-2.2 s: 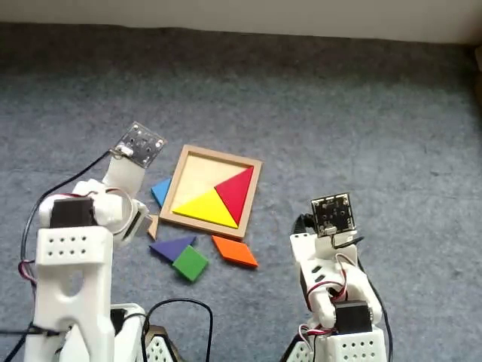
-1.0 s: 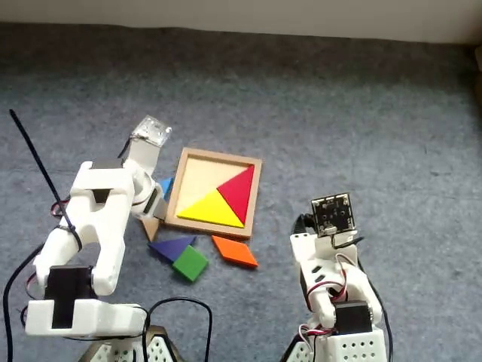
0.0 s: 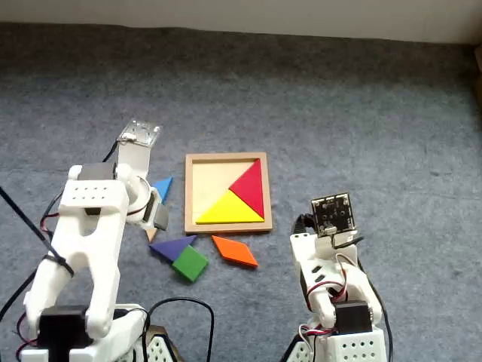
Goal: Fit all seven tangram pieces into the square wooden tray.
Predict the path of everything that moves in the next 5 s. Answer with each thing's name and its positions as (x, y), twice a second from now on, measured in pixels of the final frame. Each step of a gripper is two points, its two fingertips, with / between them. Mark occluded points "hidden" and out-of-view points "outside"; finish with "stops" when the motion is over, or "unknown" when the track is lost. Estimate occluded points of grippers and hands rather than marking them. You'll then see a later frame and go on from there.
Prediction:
small tan triangle: (151, 225) (151, 225) (151, 225) (151, 225) (148, 225) (151, 216) (179, 206) (198, 202) (198, 203) (200, 202) (202, 201)
left gripper: (136, 214)/(163, 227) (137, 220)/(161, 230) (135, 222)/(166, 228) (133, 223)/(169, 224) (134, 222)/(161, 222) (142, 213)/(160, 215) (171, 203)/(188, 207) (188, 196)/(214, 203) (186, 198)/(220, 206) (180, 204)/(214, 212) (166, 222)/(198, 235)

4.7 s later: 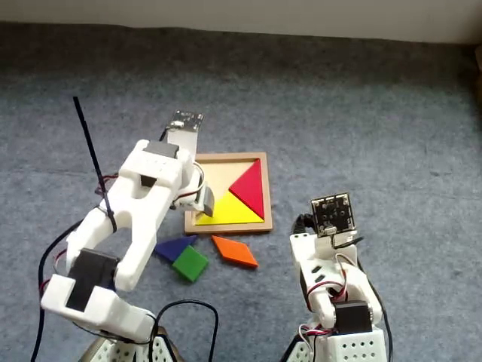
green square: (191, 263) (191, 263) (191, 263) (191, 263) (191, 263) (191, 262) hidden (193, 205) hidden (175, 202) (180, 192)
orange parallelogram: (235, 251) (235, 251) (235, 251) (235, 251) (235, 251) (235, 251) (241, 255) (250, 262) stops
left gripper: (176, 207)/(209, 215) (160, 232)/(190, 249) (166, 256)/(196, 277) (172, 263)/(202, 286) (177, 260)/(203, 281) (180, 253)/(201, 270) (174, 229)/(195, 243) (171, 202)/(192, 213) (162, 201)/(184, 210) (148, 198)/(170, 204) (160, 190)/(183, 196)

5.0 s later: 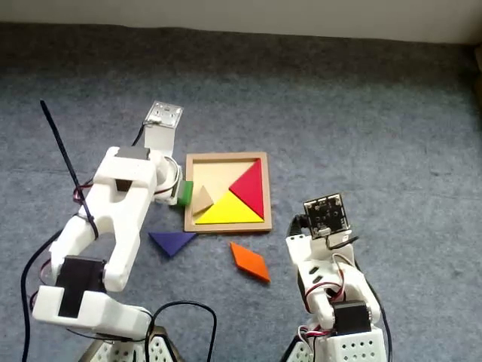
small tan triangle: (203, 201) (209, 197) (215, 193) (220, 189) (219, 189) (219, 189) (219, 189) (219, 189) (219, 189) (217, 190) (212, 191)
green square: (180, 192) (188, 194) (195, 195) (201, 196) (200, 196) (200, 187) (196, 171) (195, 172) (201, 174) (205, 174) hidden
left gripper: (160, 190)/(183, 196) (171, 190)/(193, 197) (181, 189)/(203, 197) (190, 189)/(211, 198) (187, 190)/(210, 198) (181, 180)/(202, 186) (179, 162)/(200, 168) (183, 163)/(203, 168) (198, 167)/(218, 174) (207, 174)/(225, 182) (203, 183)/(221, 192)

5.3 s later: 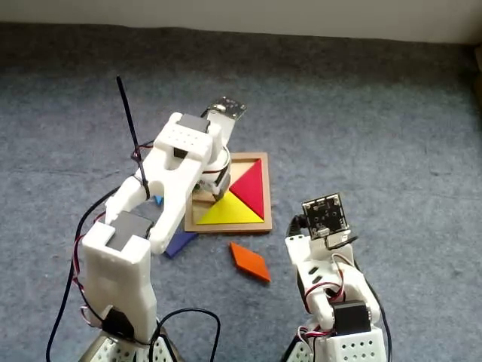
large red triangle: (252, 189) (252, 189) (252, 189) (252, 189) (252, 189) (252, 189) (252, 189) (255, 191) (260, 195) stops
green square: hidden hidden hidden (207, 176) (210, 175) (212, 175) (217, 173) (226, 172) (235, 173) (237, 173) (231, 173)
left gripper: (201, 189)/(219, 198) (190, 182)/(208, 191) (179, 176)/(197, 183) (172, 171)/(191, 177) (188, 171)/(207, 177) (188, 176)/(207, 183) (181, 178)/(200, 185) (193, 171)/(212, 178) (202, 176)/(220, 184) (188, 184)/(207, 194) (180, 191)/(200, 202)

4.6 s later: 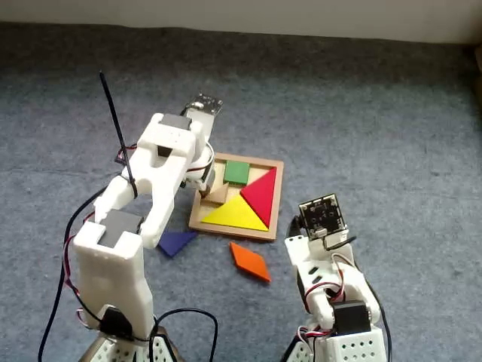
small tan triangle: (218, 195) (215, 198) (215, 198) (212, 201) (207, 205) stops
green square: (236, 173) (230, 173) (230, 173) (230, 174) (230, 174) (230, 174) (230, 174) (227, 183) (220, 188) stops
left gripper: (185, 186)/(203, 196) (178, 192)/(200, 204) (200, 184)/(220, 194) (202, 186)/(221, 195) (199, 189)/(218, 198) (199, 179)/(219, 188) (208, 173)/(228, 180) (212, 179)/(231, 186) (203, 181)/(222, 192) (201, 183)/(219, 195) (181, 180)/(204, 191)

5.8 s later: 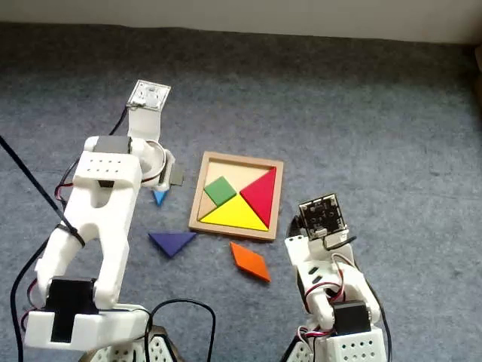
small blue triangle: (161, 190) (161, 190) (162, 189) hidden hidden (166, 186) (166, 186) (167, 185) (168, 182) (171, 181) (173, 179)
left gripper: (148, 176)/(178, 183) (151, 192)/(178, 198) (153, 188)/(172, 193) (155, 195)/(176, 201) (158, 192)/(179, 199) (159, 188)/(180, 194) (158, 185)/(181, 192) (157, 185)/(185, 192) (153, 181)/(182, 187) (159, 180)/(185, 187) (165, 180)/(188, 188)

